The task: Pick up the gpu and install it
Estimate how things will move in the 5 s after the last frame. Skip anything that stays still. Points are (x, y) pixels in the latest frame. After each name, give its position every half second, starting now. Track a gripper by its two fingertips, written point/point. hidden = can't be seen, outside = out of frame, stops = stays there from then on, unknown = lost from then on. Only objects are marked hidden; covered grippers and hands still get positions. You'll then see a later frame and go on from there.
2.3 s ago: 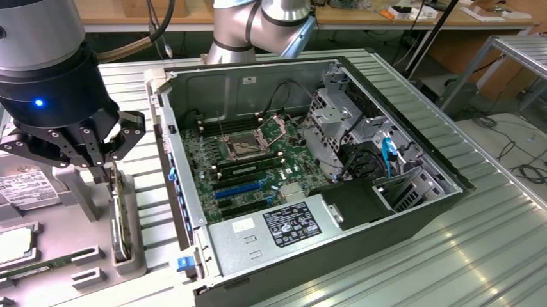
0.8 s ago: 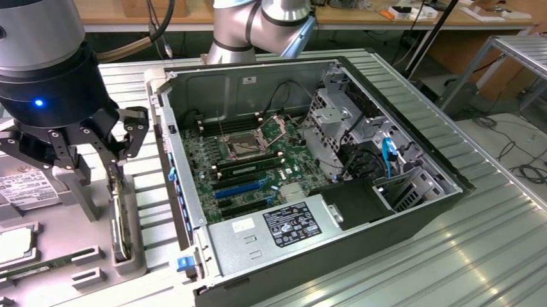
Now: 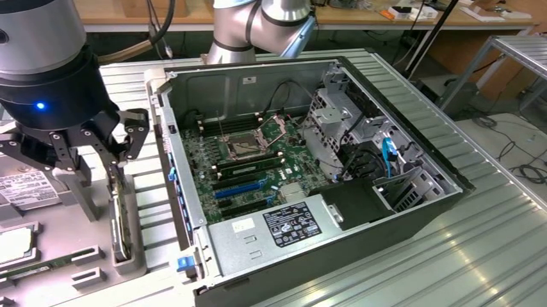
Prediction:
gripper: (119, 175)/(89, 180) (120, 178)/(91, 183) (121, 181)/(92, 185) (121, 183)/(93, 188) (122, 187)/(94, 191) (123, 190)/(96, 195) (124, 194)/(97, 198) (125, 198)/(98, 203) (126, 201)/(99, 206) (125, 204)/(99, 209) (125, 209)/(100, 214)

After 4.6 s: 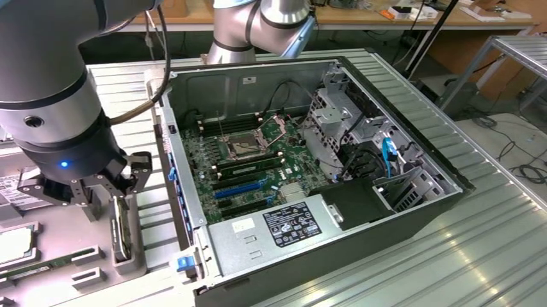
gripper: (125, 205)/(99, 210) (125, 210)/(100, 215) (126, 212)/(102, 218) (128, 215)/(103, 222) (128, 217)/(104, 223) stops

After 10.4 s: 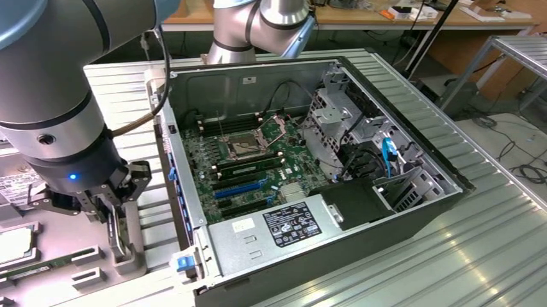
graphics card: (116, 211) (115, 208) (113, 205) (111, 202) (110, 199) (109, 198) (108, 197) (108, 196) (107, 194) stops
gripper: (120, 213)/(107, 216) (119, 210)/(106, 213) (118, 207)/(104, 211) (116, 204)/(102, 207) (115, 201)/(101, 204) (114, 199)/(100, 203) (114, 199)/(100, 202) (113, 198)/(99, 201) (112, 196)/(98, 199) (110, 192)/(96, 195) (110, 191)/(96, 195)

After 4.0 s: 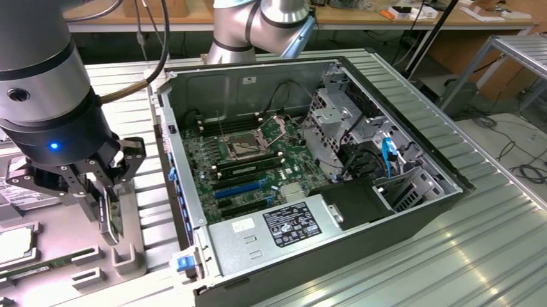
graphics card: (107, 194) (106, 193) (105, 191) (104, 190) (103, 188) (102, 186) (101, 183) (100, 180) (98, 177) (97, 174) (95, 171)
gripper: (112, 196)/(98, 199) (110, 192)/(96, 195) (110, 191)/(96, 195) (110, 191)/(96, 195) (110, 190)/(95, 193) (108, 187)/(93, 190) (107, 184)/(92, 188) (105, 181)/(90, 184) (104, 178)/(88, 182) (102, 174)/(86, 177) (100, 171)/(84, 174)

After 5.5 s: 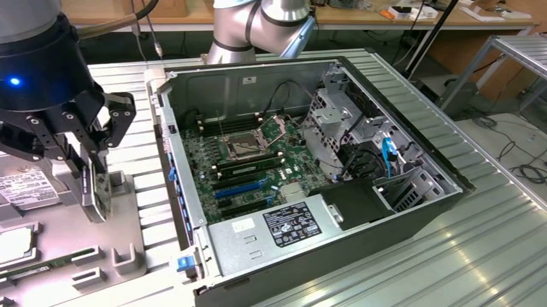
graphics card: (94, 168) (92, 166) (91, 164) (90, 161) (89, 159) (88, 156) (86, 152) (85, 148) (83, 145) (81, 142) (79, 139)
gripper: (99, 167)/(82, 170) (97, 164)/(81, 167) (96, 161)/(79, 164) (94, 158)/(77, 161) (93, 155)/(76, 158) (92, 152)/(74, 155) (90, 148)/(72, 151) (87, 143)/(69, 146) (86, 139)/(67, 142) (84, 135)/(64, 138) (82, 132)/(63, 135)

